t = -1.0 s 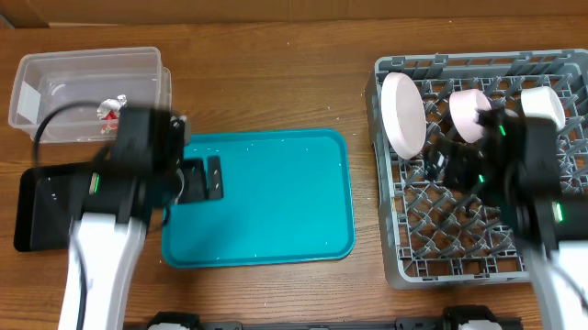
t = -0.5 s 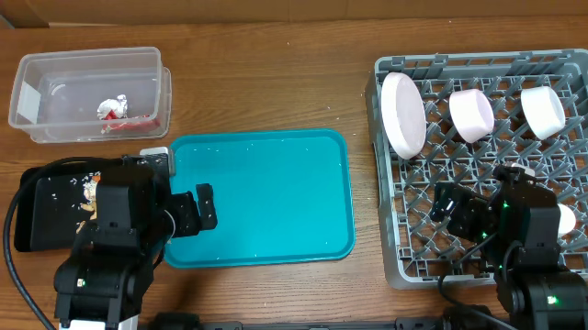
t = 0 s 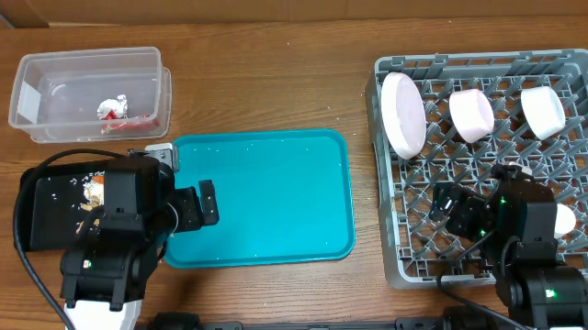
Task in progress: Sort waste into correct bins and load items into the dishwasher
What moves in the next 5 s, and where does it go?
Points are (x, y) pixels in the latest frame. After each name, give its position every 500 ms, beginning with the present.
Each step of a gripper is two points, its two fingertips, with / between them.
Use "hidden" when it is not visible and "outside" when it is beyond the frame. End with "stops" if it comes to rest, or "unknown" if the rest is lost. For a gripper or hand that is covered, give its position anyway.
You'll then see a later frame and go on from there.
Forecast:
robot's left gripper: (160, 196)/(212, 189) (165, 196)/(215, 188) (172, 198)/(220, 191) (177, 203)/(224, 196) (179, 206)/(225, 198) (179, 205)/(225, 198) (150, 198)/(203, 190) (142, 202)/(193, 193) (156, 196)/(202, 189) stops
robot's right gripper: (436, 188)/(483, 205) (441, 172)/(490, 181) (435, 183)/(483, 181) (416, 190)/(462, 184) stops

